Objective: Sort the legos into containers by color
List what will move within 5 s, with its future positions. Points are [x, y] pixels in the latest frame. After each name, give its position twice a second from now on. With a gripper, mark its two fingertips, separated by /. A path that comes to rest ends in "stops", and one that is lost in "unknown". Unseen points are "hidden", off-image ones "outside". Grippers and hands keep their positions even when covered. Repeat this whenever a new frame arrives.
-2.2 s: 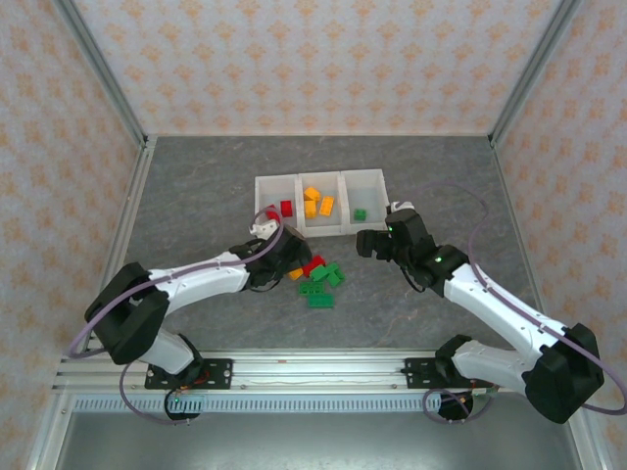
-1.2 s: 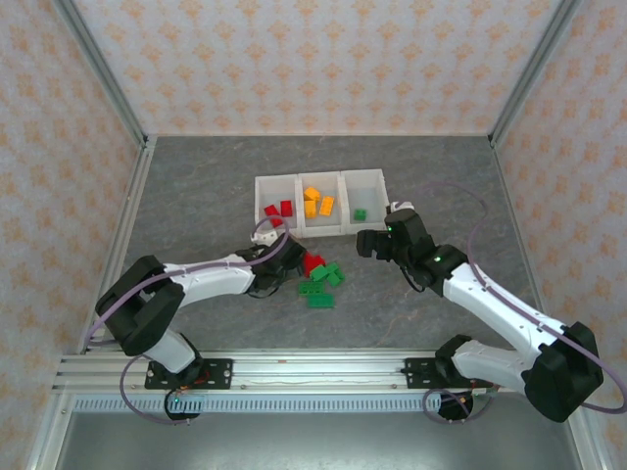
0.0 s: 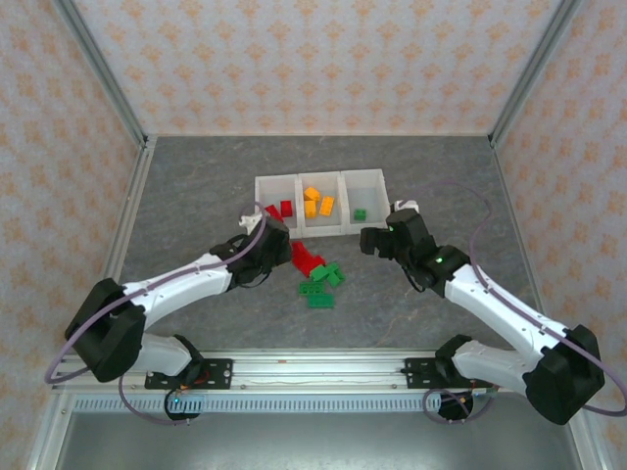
robot's left gripper: [274, 249]/[284, 245] [317, 183]/[329, 181] [315, 194]/[332, 192] [295, 180]/[329, 175] [249, 229]/[282, 222] [194, 256]/[222, 241] [174, 258]/[199, 242] [180, 255]/[208, 242] stops
robot's right gripper: [369, 234]/[405, 235] [385, 226]/[422, 231] [402, 220]/[438, 230] [391, 224]/[427, 231] [343, 251]/[376, 250] [316, 286]/[345, 267] [313, 310]/[337, 287] [306, 308]/[330, 286] [307, 316]/[330, 296] [308, 320]/[328, 304] [310, 317]/[327, 302]

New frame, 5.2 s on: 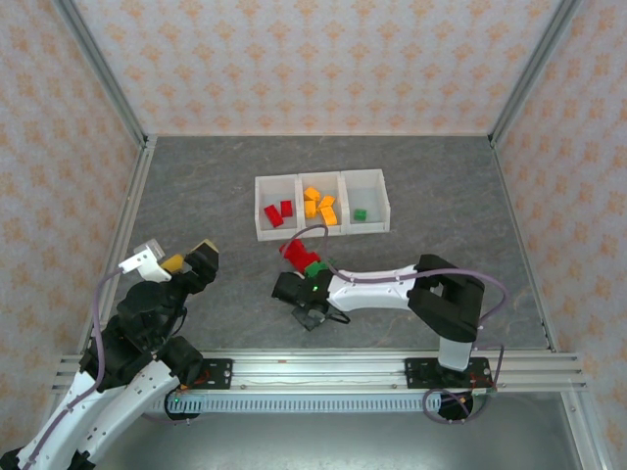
long green lego brick: hidden hidden [332, 211] hidden [360, 201] stops
robot's left gripper: [180, 255]/[208, 242] [179, 255]/[207, 241] [179, 255]/[207, 241] [184, 255]/[214, 241] [195, 256]/[227, 243] [198, 256]/[229, 244] [184, 253]/[218, 240] stops
robot's right gripper: [309, 316]/[320, 305] [307, 305]/[315, 298] [335, 208]/[344, 205] [353, 182]/[361, 181] [347, 185]/[374, 181] [329, 234]/[358, 224] [307, 290]/[328, 269] [307, 298]/[325, 277] [304, 302]/[317, 285] [305, 298]/[310, 291] [320, 226]/[329, 221]

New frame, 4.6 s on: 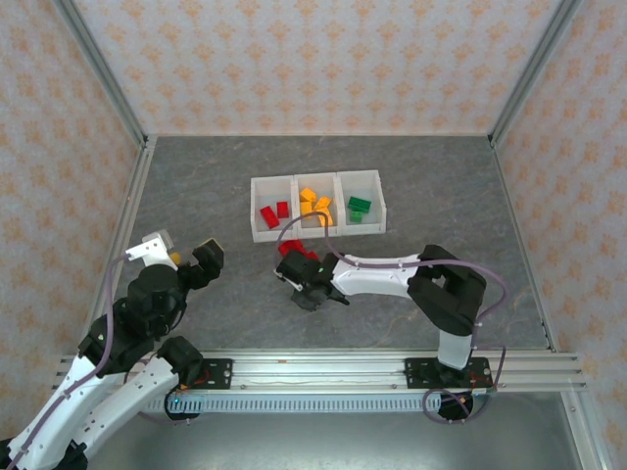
green lego brick: hidden [312, 270] [312, 270] [312, 270] [312, 270] hidden [312, 270] [312, 270] [312, 271] [315, 274] [320, 282]
robot's left gripper: [178, 254]/[212, 241] [183, 253]/[218, 241] [186, 251]/[220, 241] [187, 250]/[221, 240] [218, 254]/[253, 249] [284, 253]/[318, 265] [307, 254]/[328, 270] [302, 255]/[315, 263] [300, 255]/[317, 266] [304, 257]/[321, 268] [309, 264]/[327, 279]
robot's right gripper: [305, 297]/[311, 290] [333, 206]/[342, 203] [350, 181]/[358, 180] [345, 189]/[370, 189] [365, 185]/[400, 190] [377, 239]/[408, 243] [385, 236]/[416, 240] stops

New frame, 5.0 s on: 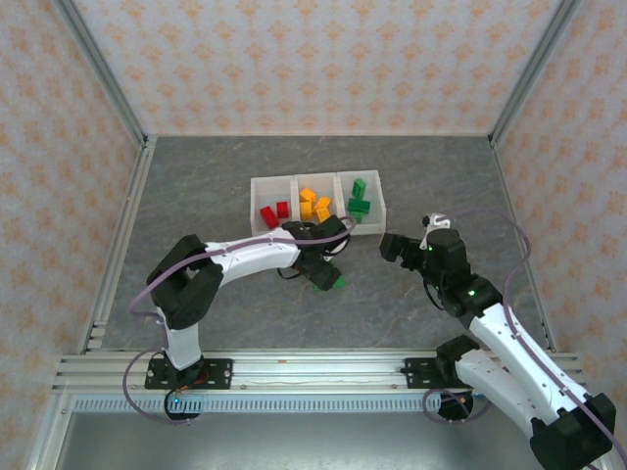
green lego brick: [320, 282] hidden [327, 295] hidden hidden hidden hidden hidden hidden hidden hidden
robot's left gripper: [308, 264]/[327, 279] [311, 270]/[330, 291] [307, 271]/[337, 288] [312, 282]/[342, 294] [313, 291]/[339, 302] [316, 292]/[329, 297] [362, 227]/[376, 233] [343, 194]/[356, 198] [347, 189]/[367, 196] [315, 202]/[350, 210] [309, 260]/[345, 260]
robot's right gripper: [388, 237]/[421, 242] [388, 237]/[421, 243] [388, 237]/[421, 243] [387, 239]/[420, 244] [387, 238]/[420, 244] [389, 237]/[422, 244] [401, 231]/[434, 239] [418, 225]/[452, 237] stops

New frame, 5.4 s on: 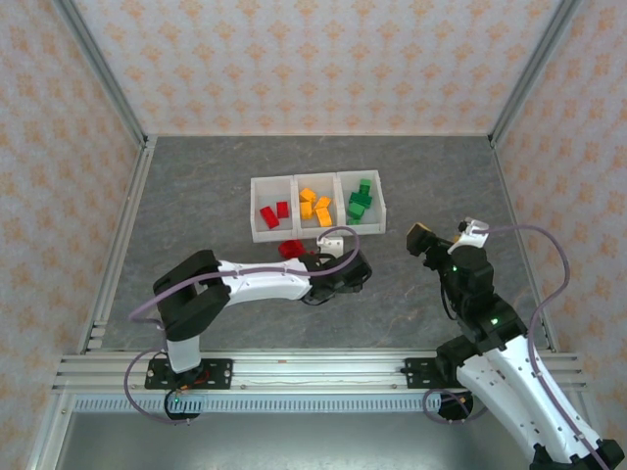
robot's left gripper: [320, 274]/[352, 273] [328, 278]/[351, 278] [330, 275]/[347, 274] [337, 272]/[347, 273] [348, 231]/[359, 231] [357, 179]/[367, 180] [343, 180]/[373, 183] [314, 191]/[350, 193] [247, 240]/[280, 234] [201, 254]/[230, 244] [190, 255]/[219, 244]
robot's right gripper: [419, 226]/[453, 238] [419, 226]/[453, 238] [418, 226]/[452, 238] [418, 226]/[452, 238] [420, 226]/[454, 238] [422, 225]/[456, 239] [421, 225]/[455, 239] [392, 237]/[425, 246] [335, 264]/[364, 263] [316, 266]/[341, 258] [320, 271]/[335, 264]

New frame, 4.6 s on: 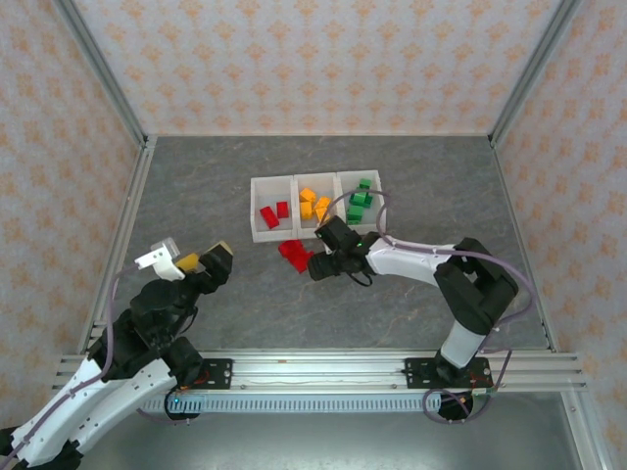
robot's left gripper: [196, 254]/[224, 244] [189, 252]/[219, 242] [194, 249]/[228, 241] [197, 250]/[232, 242] [204, 251]/[240, 244] [212, 253]/[249, 248] [243, 266]/[278, 267] [280, 276]/[311, 281] [295, 267]/[323, 271] [300, 259]/[320, 264] [309, 254]/[317, 256]
robot's right gripper: [315, 268]/[338, 260] [322, 269]/[333, 263] [321, 256]/[329, 253] [349, 199]/[358, 198] [348, 184]/[356, 184] [342, 189]/[369, 189] [361, 196]/[396, 198] [383, 224]/[418, 228] [394, 221]/[430, 226] stops

